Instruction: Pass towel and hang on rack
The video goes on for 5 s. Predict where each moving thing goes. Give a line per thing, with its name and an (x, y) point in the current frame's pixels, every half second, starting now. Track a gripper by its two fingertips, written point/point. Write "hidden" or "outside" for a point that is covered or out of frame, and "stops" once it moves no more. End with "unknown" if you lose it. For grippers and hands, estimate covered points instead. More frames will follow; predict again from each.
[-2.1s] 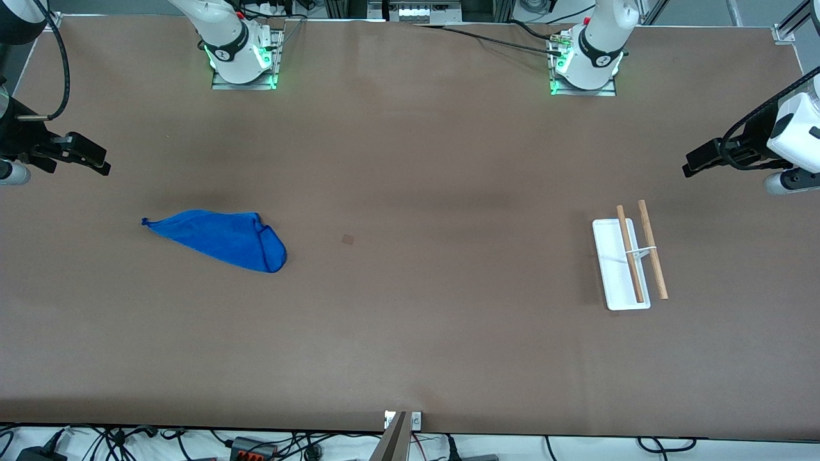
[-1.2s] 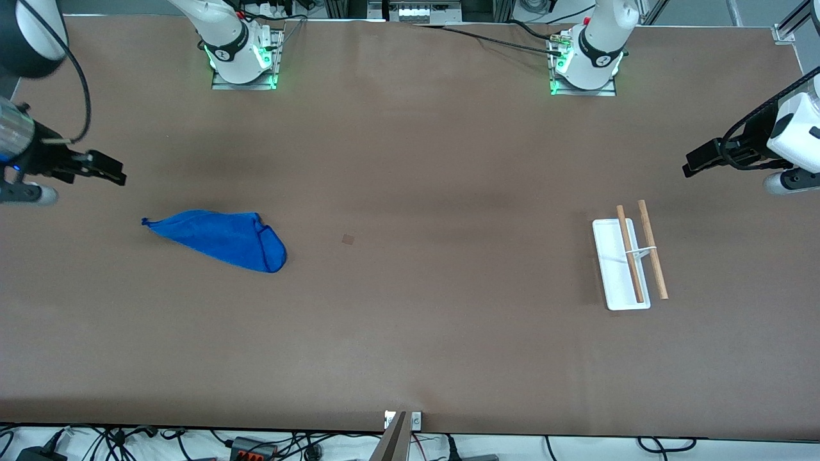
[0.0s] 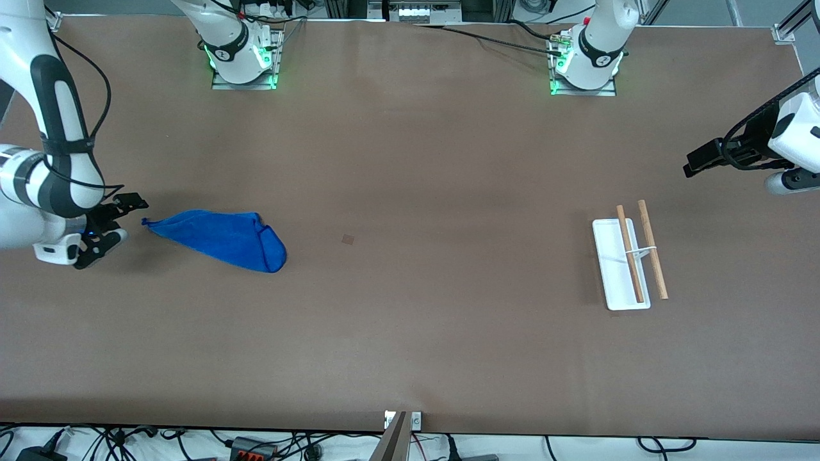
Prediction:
blue towel: (227, 238) (227, 238) (227, 238) (227, 238) (227, 238) (228, 241) (236, 252) (295, 266) (401, 233) (456, 215) (477, 209)
robot's left gripper: (687, 172)/(733, 165) (687, 172)/(734, 165) (687, 172)/(734, 165) (687, 172)/(734, 165) (687, 172)/(734, 165) (687, 172)/(734, 165) (688, 172)/(734, 165) (687, 171)/(734, 164) (684, 167)/(731, 161) (640, 178)/(680, 186) (598, 197)/(621, 224)
robot's right gripper: (118, 224)/(143, 204) (134, 235)/(149, 207) (149, 236)/(157, 213) (152, 234)/(156, 219) (156, 227)/(156, 226) (155, 237)/(155, 237) (172, 251)/(172, 250) (281, 229)/(281, 229) (398, 190)/(399, 189) (469, 169)/(470, 168) (493, 163)/(494, 163)

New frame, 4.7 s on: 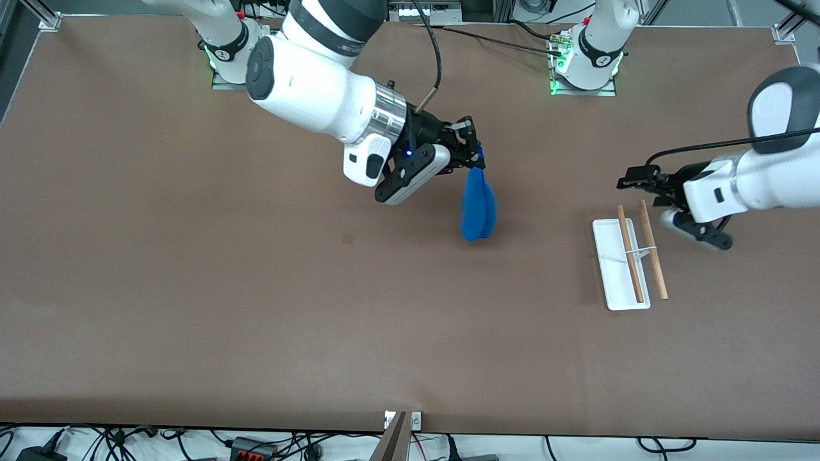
blue towel: (479, 205) (476, 209) (482, 200) (484, 207) (481, 206) (478, 209) (476, 209) (477, 211) (480, 261) (497, 266) (537, 256)
robot's left gripper: (619, 184)/(652, 201) (580, 203)/(598, 234) (521, 204)/(531, 238) (490, 207)/(499, 241) (471, 201)/(477, 236) (459, 200)/(464, 233) (455, 214)/(457, 226) (458, 222)/(458, 223) (469, 228)/(469, 229) (503, 230)/(503, 231) (555, 218)/(556, 219)
robot's right gripper: (482, 166)/(483, 166) (498, 159)/(499, 159) (501, 159)/(501, 158) (506, 160)/(507, 160) (506, 160)/(507, 160) (506, 161)/(507, 161) (506, 162)/(506, 162) (505, 163)/(507, 161) (471, 188)/(498, 170) (365, 230)/(407, 212) (260, 251)/(303, 243)

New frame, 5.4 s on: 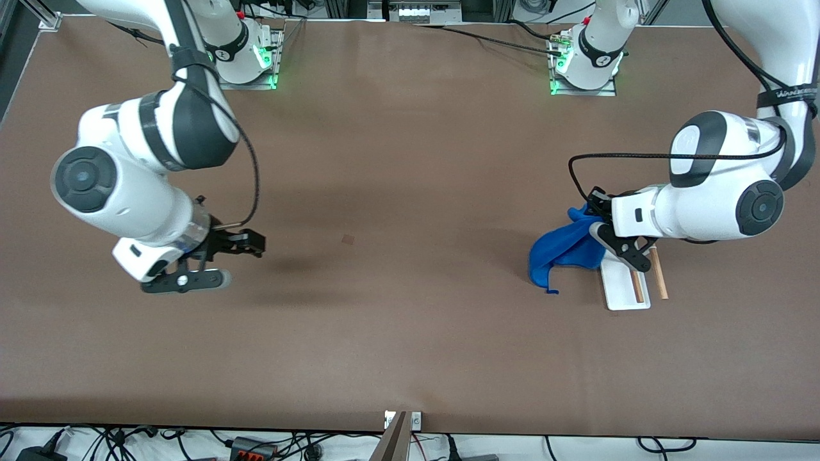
blue towel: (568, 248) (605, 254) (626, 255) (634, 257) (634, 257) (631, 258) stops
robot's left gripper: (586, 212)/(587, 213) (632, 217)/(633, 218) (670, 228)/(671, 228) (689, 245)/(690, 246) (688, 253)/(689, 253) (680, 254)/(682, 256) (672, 248)/(690, 265) (692, 237)/(719, 262) (714, 218)/(746, 243) (733, 192)/(770, 215) (698, 182)/(740, 196)
robot's right gripper: (212, 257)/(257, 253) (131, 248)/(176, 252) (84, 228)/(133, 232) (37, 205)/(86, 210) (36, 203)/(87, 206) (55, 186)/(103, 188) (65, 178)/(113, 178) (63, 176)/(111, 176) (60, 175)/(109, 176) (64, 174)/(112, 174) (64, 169)/(113, 169)

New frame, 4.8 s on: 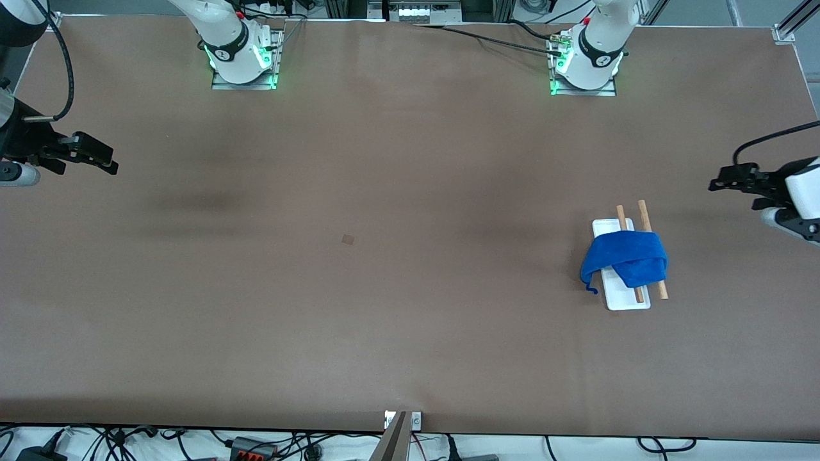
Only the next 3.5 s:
robot's left gripper: (712, 186)/(752, 204) (689, 178)/(733, 189) (678, 172)/(726, 174) (685, 170)/(732, 161) (682, 165)/(729, 156) stops

